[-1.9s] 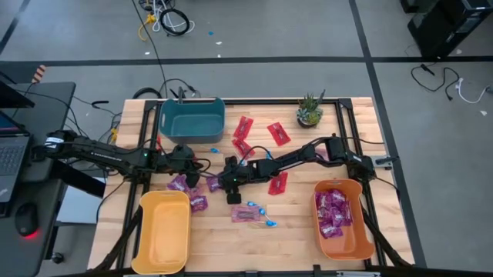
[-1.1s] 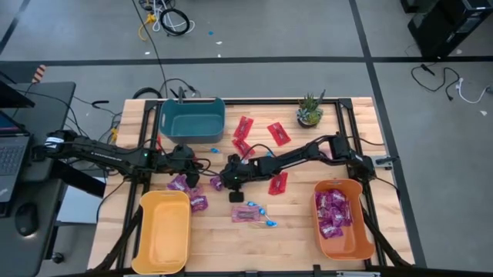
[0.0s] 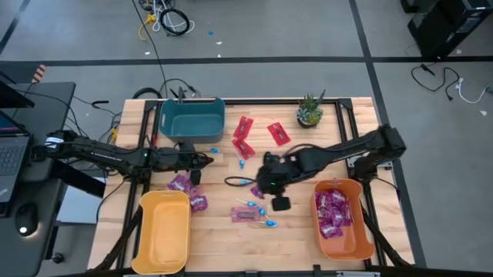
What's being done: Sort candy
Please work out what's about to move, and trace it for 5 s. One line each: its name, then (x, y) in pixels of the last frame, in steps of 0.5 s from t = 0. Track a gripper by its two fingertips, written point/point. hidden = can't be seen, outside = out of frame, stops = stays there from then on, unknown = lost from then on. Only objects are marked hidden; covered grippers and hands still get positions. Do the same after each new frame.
purple candy packet: (259, 191) (294, 197) (330, 203) (337, 214) (337, 224) (335, 228) stops
robot's right gripper: (266, 191)/(266, 189) (302, 187)/(302, 185) (331, 200)/(331, 198) (340, 201)/(340, 199) (338, 203)/(339, 200) (342, 211)/(345, 206) (328, 196)/(330, 192) (287, 186)/(287, 184) (250, 186)/(250, 185) (232, 186)/(232, 186) (218, 187)/(218, 187)

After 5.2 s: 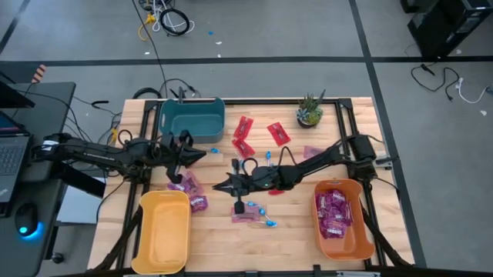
purple candy packet: (198, 203) (198, 203) (198, 203) (198, 203) (198, 203) (198, 203) (198, 203) (198, 203) (197, 202) (197, 202) (208, 199)
robot's left gripper: (205, 153)/(205, 153) (193, 147)/(193, 148) (193, 147)/(193, 147) (195, 149)/(195, 149) stops
robot's right gripper: (213, 188)/(213, 187) (202, 194)/(202, 193) (201, 202)/(200, 197) (202, 204)/(201, 195) (201, 208)/(200, 198) (204, 211)/(202, 201) (206, 210)/(205, 200) (206, 208)/(205, 199) (205, 203)/(205, 199) (205, 202)/(205, 202) (219, 196)/(219, 196)

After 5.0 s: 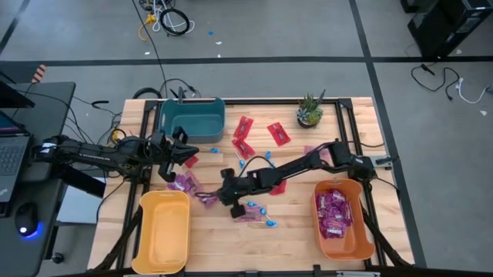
purple candy packet: (208, 199) (215, 199) (214, 198) (214, 198) (215, 197) (223, 195) (258, 190) (290, 192) (324, 196) (342, 212) (347, 227)
robot's right gripper: (219, 196)/(219, 196) (227, 197)/(226, 192) (215, 208)/(212, 197) (217, 203)/(215, 194) (216, 199)/(216, 199) (227, 197)/(227, 197) (259, 191)/(259, 191) (293, 191)/(293, 191) (327, 207)/(327, 207) (348, 220)/(348, 220) (349, 230)/(349, 230)

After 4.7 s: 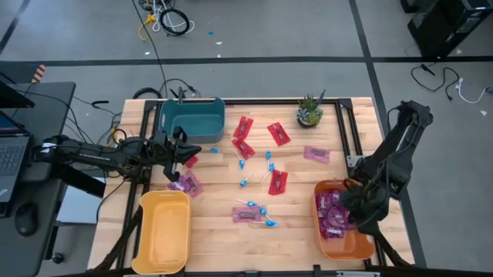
purple candy packet: (346, 220) (348, 232) (347, 239) (345, 243) stops
robot's right gripper: (349, 222)/(349, 222) (349, 238)/(349, 238) (351, 239)/(351, 238) (355, 242)/(356, 237) (354, 240)/(354, 238) (319, 213)/(319, 213) (283, 185)/(283, 185) (251, 171)/(251, 171) (226, 168)/(226, 168) (206, 170)/(206, 169) (190, 172)/(190, 172)

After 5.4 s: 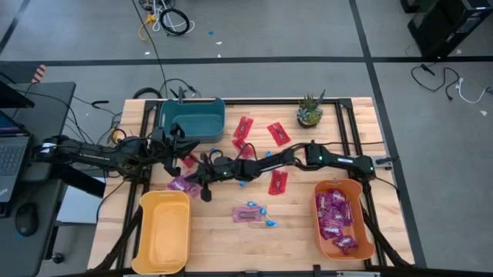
robot's left gripper: (199, 141)/(199, 141) (199, 141)/(199, 141) (200, 141)/(200, 141) (201, 144)/(201, 144) (205, 146)/(205, 146) (203, 148)/(204, 148) (185, 167)/(185, 167) (176, 177)/(176, 177) (176, 178)/(176, 178) (177, 175)/(177, 175) (181, 175)/(181, 175)
robot's right gripper: (184, 180)/(184, 180) (187, 185)/(187, 185) (188, 184)/(188, 184) (192, 180)/(192, 180) (208, 176)/(208, 176) (234, 167)/(234, 167) (238, 163)/(238, 163) stops

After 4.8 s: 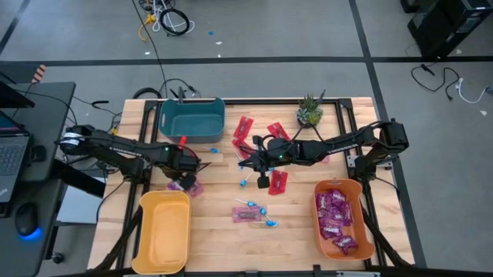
robot's left gripper: (178, 175)/(178, 175) (182, 175)/(182, 175) (179, 176)/(179, 176) (180, 176)/(180, 176) (180, 175)/(180, 175) (180, 172)/(180, 172) (177, 173)/(177, 173) (183, 176)/(183, 176) (187, 168)/(187, 168) (183, 173)/(183, 173) (181, 170)/(182, 171)

